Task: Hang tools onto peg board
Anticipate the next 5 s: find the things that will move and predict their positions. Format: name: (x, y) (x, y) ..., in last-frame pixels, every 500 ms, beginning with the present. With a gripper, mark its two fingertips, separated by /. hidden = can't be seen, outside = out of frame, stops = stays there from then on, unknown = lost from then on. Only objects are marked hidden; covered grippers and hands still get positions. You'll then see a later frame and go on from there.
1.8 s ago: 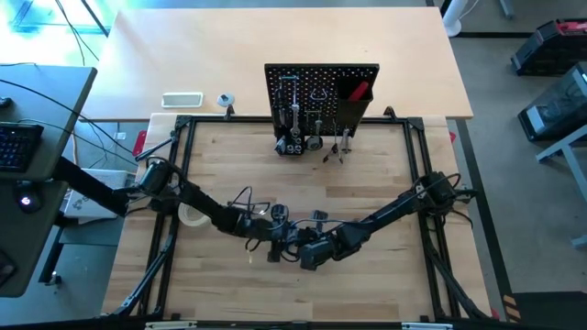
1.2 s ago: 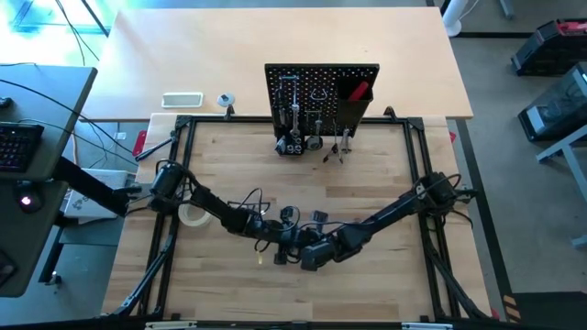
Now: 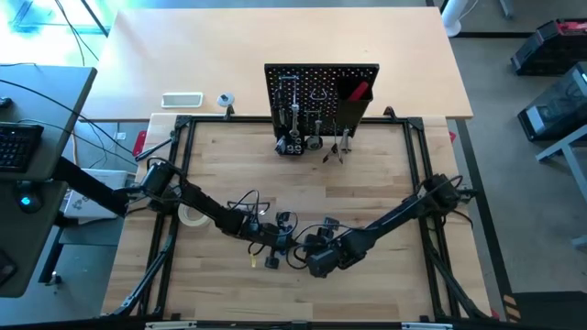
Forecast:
robot's left gripper: (297, 246)/(297, 246) (297, 241)/(295, 249) (293, 238)/(291, 247) (295, 234)/(293, 244) (295, 234)/(293, 243) (294, 232)/(293, 241) (293, 231)/(293, 240) stops
robot's right gripper: (310, 249)/(313, 237) (306, 248)/(308, 240) (306, 245)/(306, 244) (299, 240)/(299, 240) (307, 239)/(307, 237) (307, 236)/(308, 228) (308, 236)/(309, 235) (306, 237)/(306, 237) (298, 237)/(298, 237) (310, 239)/(311, 233) (310, 235)/(311, 229)

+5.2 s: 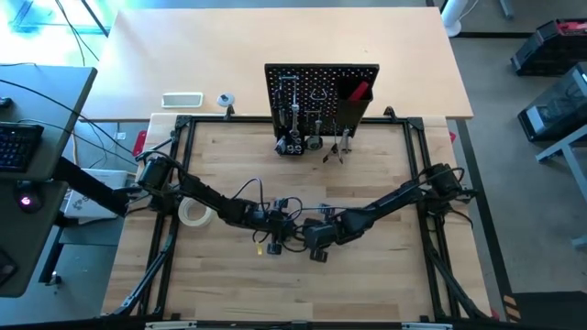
robot's left gripper: (293, 230)/(292, 237) (293, 230)/(292, 237) (292, 232)/(292, 233) (292, 233)/(292, 233) (287, 231)/(286, 231) (281, 228)/(281, 228) (287, 222)/(287, 222) (287, 227)/(287, 227) (286, 232)/(286, 232) stops
robot's right gripper: (310, 233)/(310, 233) (305, 235)/(305, 235) (304, 234)/(304, 234) (310, 243)/(310, 238) (312, 251)/(313, 240) (326, 258)/(329, 248) (304, 250)/(307, 240) (294, 243)/(297, 233) (294, 236)/(294, 236) (289, 238)/(290, 237) (293, 241)/(293, 240)

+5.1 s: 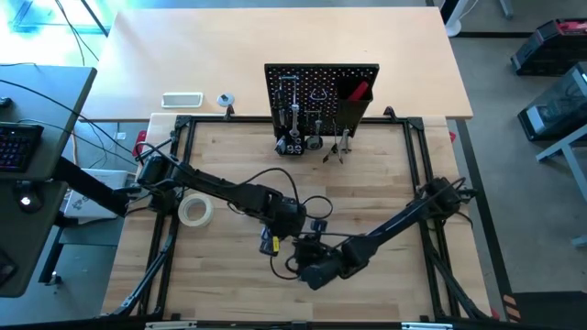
robot's left gripper: (286, 235)/(286, 235) (286, 233)/(286, 233) (286, 235)/(286, 235) (289, 237)/(289, 237) (289, 240)/(289, 240) (291, 244)/(291, 244) (289, 244)/(289, 244) (288, 243)/(288, 243) (291, 240)/(289, 245) (289, 225)/(284, 236) (262, 191)/(258, 204)
robot's right gripper: (293, 242)/(294, 240) (293, 238)/(296, 230) (294, 232)/(294, 231) (295, 235)/(297, 229) (295, 232)/(296, 231) (297, 232)/(297, 232) (293, 235)/(293, 234) (292, 236)/(292, 235) (296, 235)/(296, 235) (304, 238)/(304, 238) (312, 230)/(312, 230)

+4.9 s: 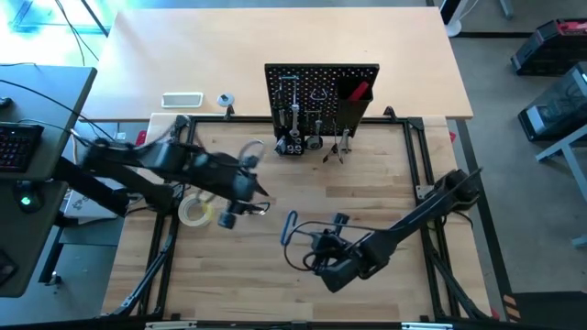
blue T-handle hex key: (299, 231) (308, 223) (316, 215) (309, 218) (302, 220) (295, 222) (286, 222) (283, 220) stops
robot's left gripper: (268, 196)/(264, 209) (256, 185)/(253, 197) (274, 182)/(271, 192) (284, 170)/(280, 180) (276, 169)/(274, 180) (273, 191)/(268, 203) (274, 201)/(270, 213) (270, 210)/(265, 221) (268, 212)/(264, 223) (270, 209)/(266, 219) (271, 212)/(269, 218)
robot's right gripper: (310, 233)/(310, 233) (320, 218)/(320, 218) (327, 211)/(327, 211) (319, 216)/(319, 216) (310, 219)/(310, 219) (299, 220)/(299, 220) (288, 221)/(288, 221) (287, 218)/(287, 218) stops

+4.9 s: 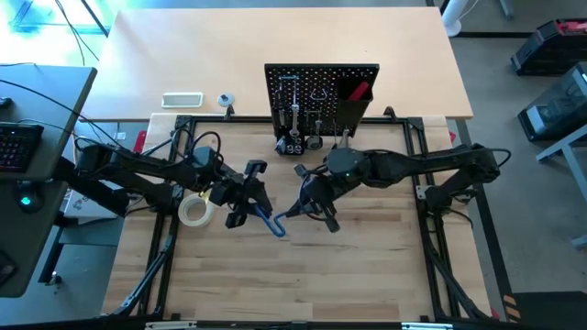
blue T-handle hex key: (280, 216) (280, 216) (279, 214) (280, 210) (280, 211) (280, 210) (280, 206) (284, 176) (293, 127) (293, 104) (292, 105)
robot's left gripper: (272, 212)/(269, 218) (267, 209)/(265, 214) (271, 204)/(270, 209) (279, 206)/(277, 210) (276, 203)/(275, 207) (271, 200)/(270, 203) (269, 199)/(269, 200) (267, 168)/(266, 169) (288, 120)/(288, 122) (287, 93)/(287, 94) (282, 102)/(282, 103)
robot's right gripper: (287, 215)/(287, 215) (287, 215)/(287, 215) (286, 212)/(286, 212) (286, 209)/(286, 209) (287, 210)/(287, 210) (287, 209)/(287, 209) (289, 208)/(289, 207) (325, 205)/(323, 194) (335, 214)/(333, 204) (336, 216)/(334, 206) (328, 215)/(326, 205)

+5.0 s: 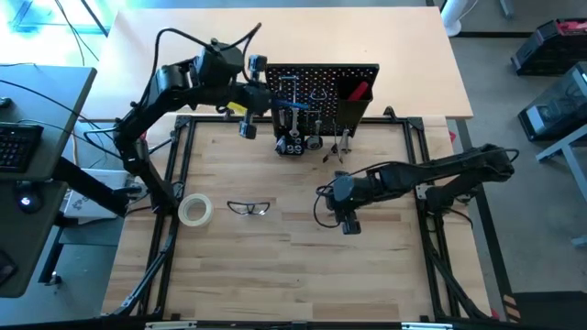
blue T-handle hex key: (292, 105) (295, 112) (304, 119) (304, 121) (305, 122) (312, 142) (302, 155) (289, 166) (282, 172) (284, 169) (286, 166)
robot's left gripper: (282, 102)/(282, 103) (285, 109)/(285, 110) (295, 115)/(295, 116) (296, 117)/(296, 118) (295, 118)/(295, 119) (298, 111)/(297, 116) (296, 107)/(295, 115) (293, 143)/(290, 151) (295, 192)/(292, 197) (311, 189)/(310, 193) (306, 190)/(305, 194)
robot's right gripper: (328, 215)/(326, 205) (329, 177)/(329, 166) (325, 141)/(326, 131) (310, 134)/(311, 125) (309, 130)/(309, 127) (311, 122)/(311, 122) (315, 119)/(315, 119) (332, 171)/(332, 171) (331, 204)/(332, 197) (334, 182)/(337, 176) (326, 175)/(330, 170)

